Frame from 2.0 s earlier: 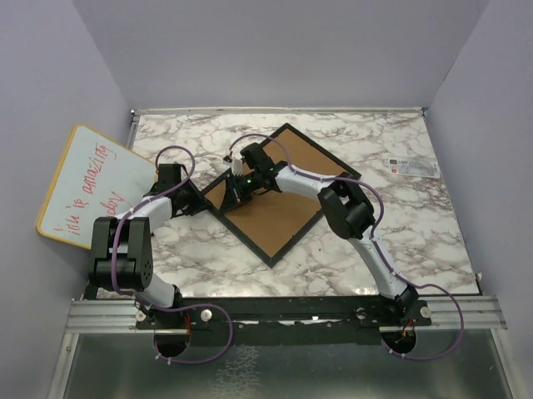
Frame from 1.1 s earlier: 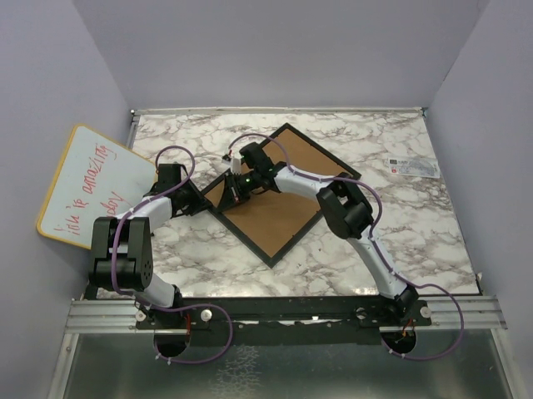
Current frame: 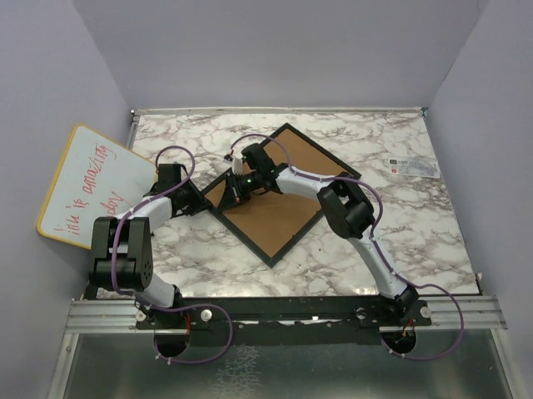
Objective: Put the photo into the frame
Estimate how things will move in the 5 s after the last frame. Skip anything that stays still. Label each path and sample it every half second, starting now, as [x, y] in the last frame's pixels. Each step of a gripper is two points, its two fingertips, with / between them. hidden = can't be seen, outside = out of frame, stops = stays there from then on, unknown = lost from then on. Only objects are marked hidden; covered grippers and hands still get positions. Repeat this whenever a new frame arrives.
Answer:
robot's left gripper: [206, 206]/[210, 204] [206, 206]/[210, 204] [206, 206]/[210, 203] [209, 216]/[223, 206] [225, 225]/[231, 221] stops
robot's right gripper: [222, 210]/[222, 210] [224, 210]/[224, 210] [248, 200]/[249, 200] [245, 231]/[247, 230] [245, 234]/[246, 234] [246, 234]/[246, 234] [244, 231]/[244, 231] [244, 233]/[244, 233] [244, 234]/[244, 234] [246, 233]/[246, 233] [251, 234]/[251, 234]

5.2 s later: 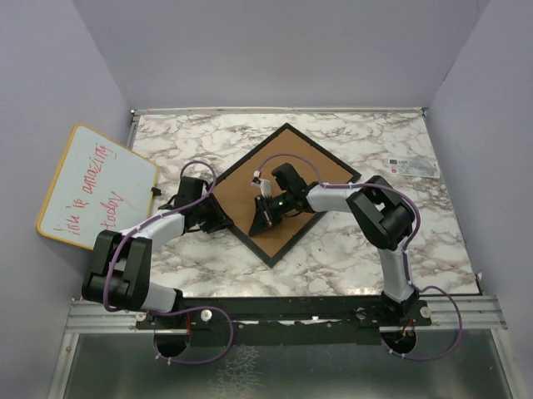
black picture frame with sunflower photo: [281, 187] [281, 187] [281, 187] [281, 187] [282, 186] [281, 185] [280, 184] [278, 184] [278, 184] [277, 187] [290, 207]
robot's left gripper: [225, 225]/[231, 222] [225, 225]/[231, 222] [225, 225]/[231, 222] [225, 225]/[231, 222] [226, 224]/[231, 220] [227, 223]/[232, 220] [223, 215]/[232, 210] [221, 143]/[244, 142] [226, 154]/[243, 156] [229, 174]/[233, 173] [238, 218]/[242, 218]
robot's right gripper: [252, 233]/[252, 233] [244, 228]/[244, 228] [245, 236]/[245, 236] [246, 234]/[246, 234] [248, 233]/[248, 233] [256, 227]/[256, 227] [271, 207]/[271, 207] [312, 186]/[327, 191] [319, 190]/[336, 199] [328, 191]/[336, 195] [333, 177]/[344, 182]

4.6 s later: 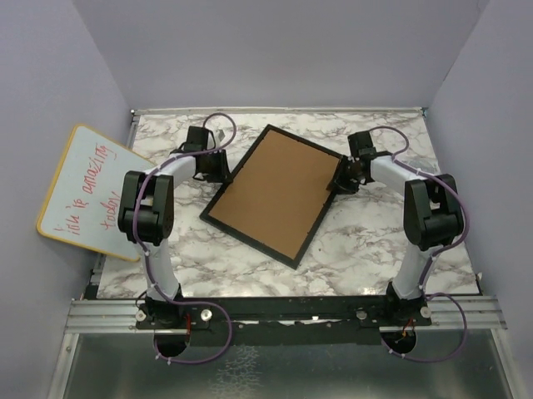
black picture frame with sunflower photo: [277, 190] [293, 211] [293, 211] [293, 211] [293, 211] [293, 211] [293, 209] [292, 208] [295, 204] [288, 191] [282, 183]
robot's left gripper: [228, 180]/[233, 180] [238, 225]/[242, 224] [210, 203]/[227, 197] [200, 229]/[213, 219] [203, 235]/[214, 226] [211, 241]/[220, 230] [220, 243]/[233, 228] [237, 241]/[248, 228] [246, 229]/[249, 225] [243, 193]/[247, 191] [231, 146]/[236, 145]
robot's right gripper: [329, 188]/[337, 192] [334, 174]/[346, 179] [286, 171]/[303, 175] [236, 200]/[250, 200] [237, 214]/[246, 214] [238, 215]/[243, 214] [243, 211]/[244, 211] [242, 201]/[243, 201] [239, 191]/[239, 191] [246, 165]/[259, 168] [265, 126]/[289, 136]

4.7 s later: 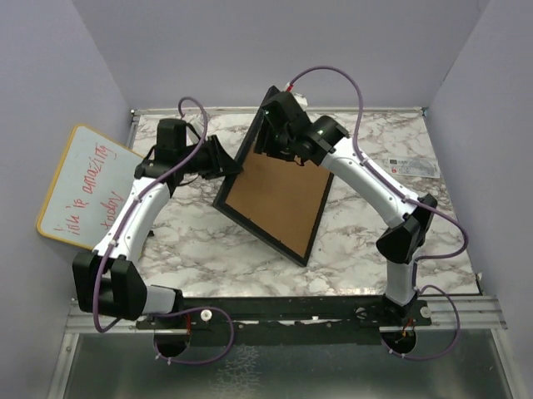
black picture frame with sunflower photo: [282, 183] [281, 183] [280, 182] [283, 185] [293, 194] [303, 202] [301, 202] [299, 201] [297, 198] [294, 197] [293, 204]
robot's left gripper: [236, 169]/[241, 167] [236, 145]/[242, 146] [253, 151]/[259, 154] [264, 161]/[269, 166] [270, 175]/[274, 181] [271, 154]/[284, 184] [264, 155]/[289, 164] [220, 177]/[246, 172] [213, 189]/[238, 181] [214, 160]/[238, 154] [220, 150]/[243, 148]
robot's right gripper: [256, 148]/[274, 153] [268, 116]/[292, 128] [271, 110]/[294, 124] [290, 134]/[314, 149] [305, 151]/[327, 169] [319, 163]/[327, 170] [322, 165]/[328, 169] [323, 162]/[328, 164] [321, 158]/[325, 160] [318, 159]/[321, 160] [325, 155]/[334, 158]

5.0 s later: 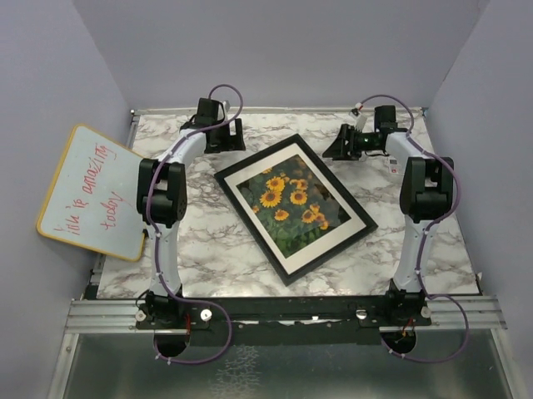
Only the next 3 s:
robot's left gripper: [220, 150]/[243, 148] [225, 153]/[247, 153] [228, 159]/[249, 158] [230, 166]/[246, 165] [228, 196]/[232, 195] [221, 202]/[225, 201] [186, 168]/[213, 160]
robot's right gripper: [325, 155]/[334, 159] [350, 170]/[367, 183] [361, 218]/[381, 239] [353, 196]/[370, 212] [345, 158]/[357, 169] [356, 154]/[370, 166] [392, 170]/[409, 186]

